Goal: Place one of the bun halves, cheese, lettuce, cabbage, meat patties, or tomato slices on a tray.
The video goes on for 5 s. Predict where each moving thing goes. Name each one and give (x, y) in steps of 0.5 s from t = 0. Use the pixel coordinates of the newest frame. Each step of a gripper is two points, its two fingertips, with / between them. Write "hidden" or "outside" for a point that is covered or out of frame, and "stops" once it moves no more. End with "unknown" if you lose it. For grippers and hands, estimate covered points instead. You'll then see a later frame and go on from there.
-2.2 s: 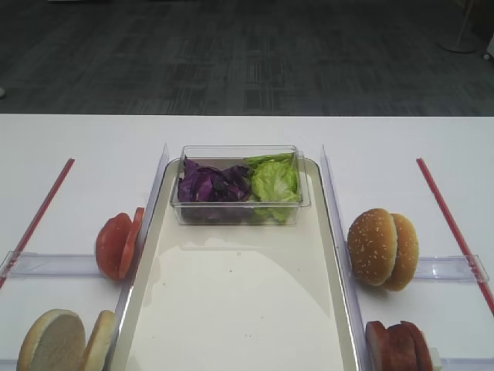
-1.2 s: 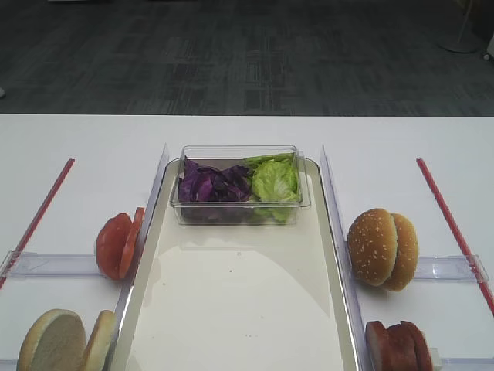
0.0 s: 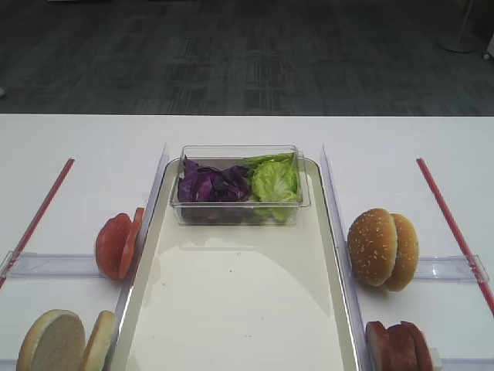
robot's left gripper: outside outside outside outside/(4, 299) (32, 318)/(64, 335) (73, 333)/(103, 342) (77, 342)/(102, 348) (92, 335)/(119, 340) (90, 326)/(133, 334) (90, 337)/(133, 345) (91, 343)/(131, 354)

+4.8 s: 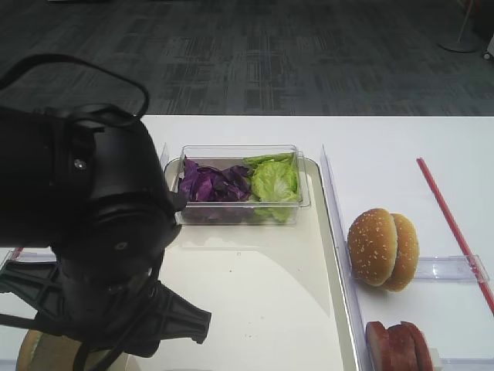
pale bun half: (97, 347) (97, 347) hidden hidden hidden hidden hidden (83, 340) (106, 291) (142, 250) (191, 227)
robot's left gripper: (90, 338)/(131, 348) (89, 345)/(125, 355) (84, 353)/(116, 364) (91, 354)/(112, 361) (92, 355)/(108, 361) (92, 357)/(104, 361) (91, 360)/(103, 364) (87, 325)/(100, 328) (89, 280)/(101, 280) (132, 240)/(142, 238) (177, 215)/(186, 211)

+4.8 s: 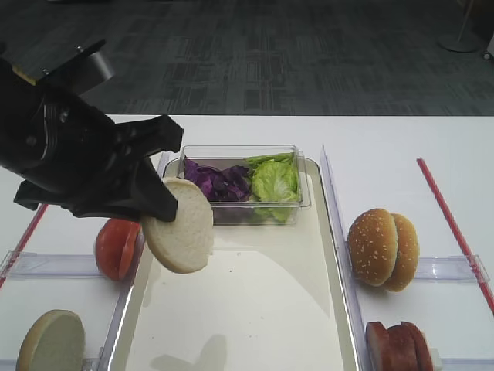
pale bun half: (177, 225) (221, 232) (223, 253) (227, 271) (234, 283) (235, 286) (232, 280) (229, 277) (232, 287) (233, 296) (230, 304)
robot's left gripper: (167, 217)/(176, 214) (211, 224)/(220, 220) (223, 257)/(231, 253) (211, 261)/(217, 256) (224, 276)/(229, 271) (224, 282)/(229, 277) (220, 275)/(225, 270) (218, 273)/(223, 268) (216, 278)/(221, 274) (222, 293)/(227, 288) (219, 299)/(240, 281)

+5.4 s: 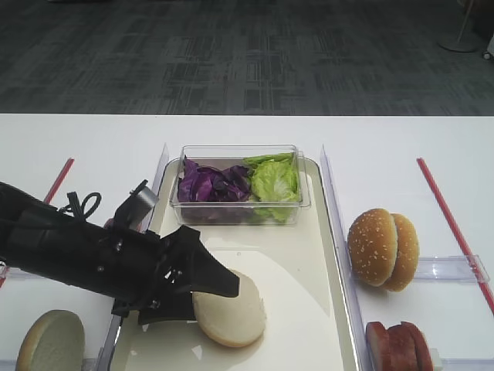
robot's left gripper: (214, 310)/(237, 292) (213, 312)/(236, 294) (211, 316)/(234, 298) (191, 303)/(219, 291) (181, 271)/(211, 264) (140, 262)/(172, 262) (70, 246)/(106, 254) (35, 243)/(70, 253) outside/(16, 226) outside outside

